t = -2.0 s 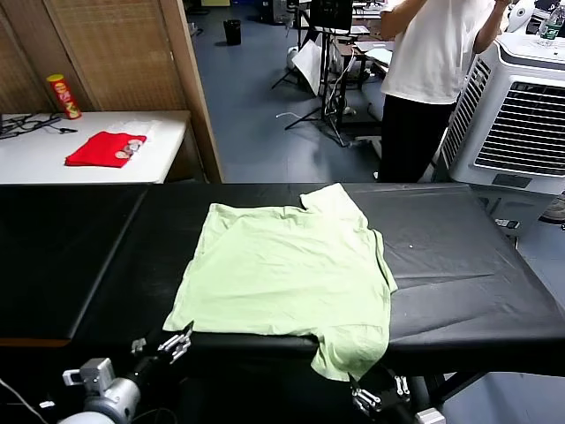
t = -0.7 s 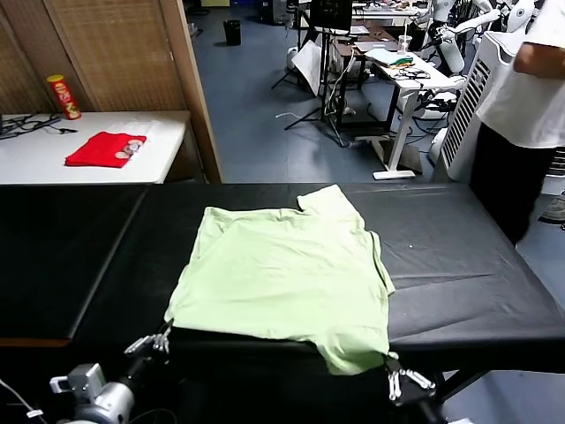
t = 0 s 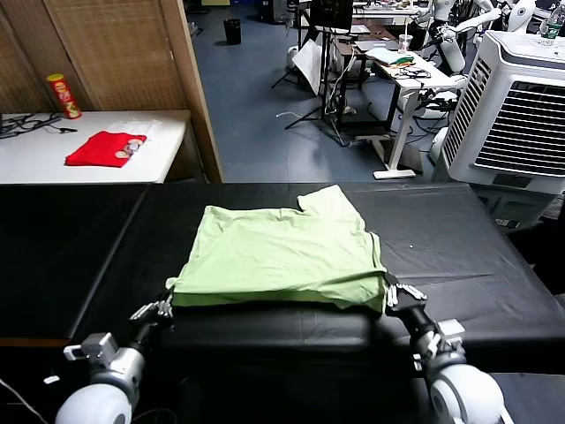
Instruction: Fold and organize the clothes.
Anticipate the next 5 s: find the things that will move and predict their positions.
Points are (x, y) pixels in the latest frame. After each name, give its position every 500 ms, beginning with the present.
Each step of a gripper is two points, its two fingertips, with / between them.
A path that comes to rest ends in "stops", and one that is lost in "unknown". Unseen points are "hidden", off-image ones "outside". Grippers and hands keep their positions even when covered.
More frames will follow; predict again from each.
light green shirt: (286, 253) (286, 251) (287, 250) (288, 250) (287, 252) (288, 260) (289, 271) stops
robot's left gripper: (174, 288)/(177, 288) (180, 276)/(183, 276) (171, 276)/(201, 275) (168, 295)/(200, 293) (183, 297)/(188, 297) (177, 305)/(180, 306) (175, 324)/(178, 324) (154, 317)/(188, 319) (167, 257)/(199, 257) (180, 233)/(208, 231) (186, 227)/(213, 225)
robot's right gripper: (379, 258)/(376, 258) (375, 253)/(373, 254) (392, 260)/(363, 268) (386, 289)/(359, 296) (374, 296)/(371, 297) (385, 309)/(382, 309) (387, 320)/(383, 322) (410, 298)/(375, 309) (406, 220)/(373, 226) (381, 195)/(353, 199) (355, 199)/(330, 203)

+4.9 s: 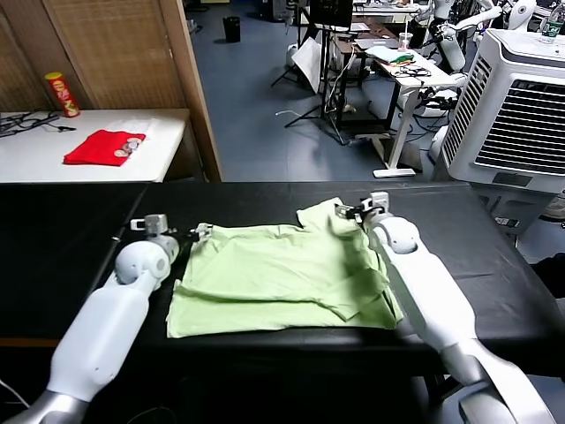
light green shirt: (288, 275) (288, 275) (288, 275) (286, 273) (282, 273) (279, 281) (278, 290) stops
robot's left gripper: (186, 227)/(213, 225) (192, 230)/(216, 227) (206, 229)/(208, 229) (204, 225)/(206, 225) (190, 220)/(193, 220) (183, 247)/(186, 247) (181, 266)/(184, 266) (177, 282)/(180, 282) (168, 291)/(187, 292) (162, 270)/(193, 269) (169, 271)/(197, 267)
robot's right gripper: (357, 197)/(331, 201) (352, 203)/(327, 207) (346, 205)/(335, 206) (346, 204)/(344, 204) (355, 199)/(353, 199) (368, 237)/(365, 237) (370, 261)/(367, 262) (370, 273)/(368, 274) (383, 269)/(360, 275) (382, 235)/(352, 241) (370, 238)/(342, 242)

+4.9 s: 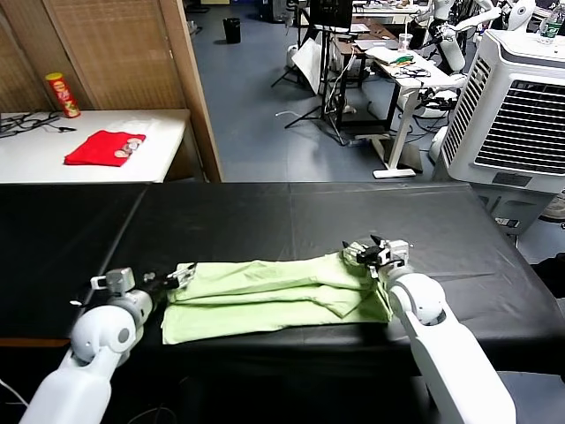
light green shirt: (278, 293) (277, 292) (275, 292) (274, 292) (275, 292) (277, 292) (234, 290) (212, 287) (229, 286) (241, 285) (243, 286)
robot's left gripper: (169, 270)/(197, 266) (182, 268)/(188, 267) (179, 264)/(183, 263) (156, 264)/(186, 262) (162, 295)/(193, 291) (177, 303)/(187, 301) (144, 288)/(148, 288) (114, 267)/(118, 267) (216, 282)/(220, 282) (257, 268)/(260, 268) (264, 273)/(275, 274)
robot's right gripper: (371, 236)/(342, 241) (360, 243)/(351, 244) (357, 245)/(351, 246) (383, 245)/(353, 250) (390, 248)/(358, 253) (388, 249)/(356, 255) (392, 252)/(358, 257) (389, 260)/(355, 266) (402, 273)/(368, 277) (401, 278)/(366, 282) (394, 276)/(360, 280)

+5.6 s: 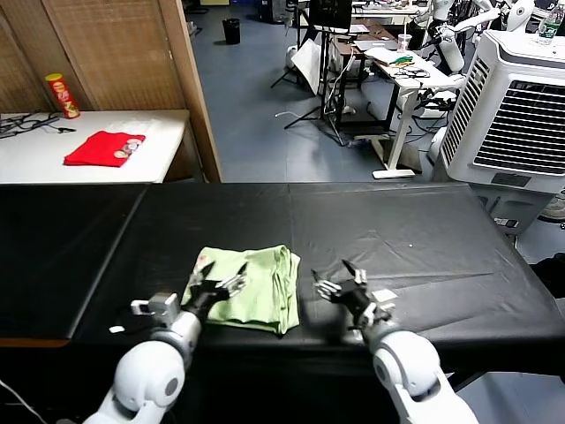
light green shirt: (244, 289) (244, 289) (244, 289) (226, 285) (208, 281) (191, 276) (129, 260) (161, 254) (202, 264) (229, 277) (232, 276)
robot's left gripper: (219, 266)/(250, 267) (187, 265)/(219, 264) (191, 265)/(219, 261) (188, 276)/(208, 263) (197, 276)/(199, 274) (150, 259)/(153, 259) (89, 225)/(93, 225) (169, 240)/(173, 240) (235, 243)/(238, 242) (246, 247)/(274, 252) (199, 242)/(234, 248)
robot's right gripper: (340, 262)/(309, 271) (303, 244)/(274, 259) (315, 245)/(285, 257) (334, 249)/(302, 259) (338, 251)/(305, 260) (351, 253)/(318, 262) (349, 255)/(316, 264) (360, 260)/(327, 268) (374, 264)/(340, 272) (346, 269)/(315, 275) (301, 261)/(273, 265)

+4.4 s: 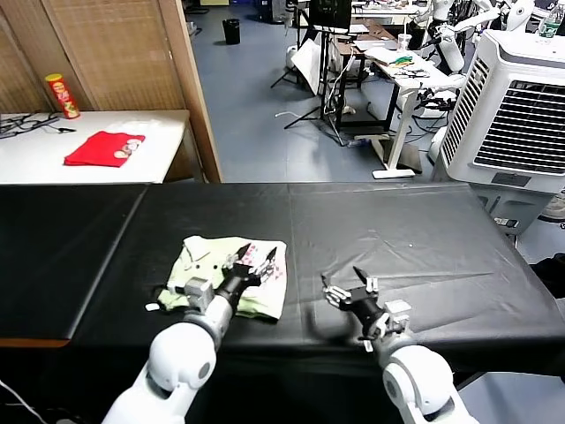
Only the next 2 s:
light green shirt: (229, 277) (229, 277) (245, 271) (253, 269) (253, 269)
robot's left gripper: (253, 249)/(275, 253) (204, 241)/(239, 247) (175, 250)/(212, 255) (171, 265)/(207, 268) (171, 293)/(207, 296)
robot's right gripper: (355, 269)/(323, 276) (308, 262)/(279, 267) (290, 253)/(283, 254) (322, 249)/(305, 255) (377, 284)/(340, 293)

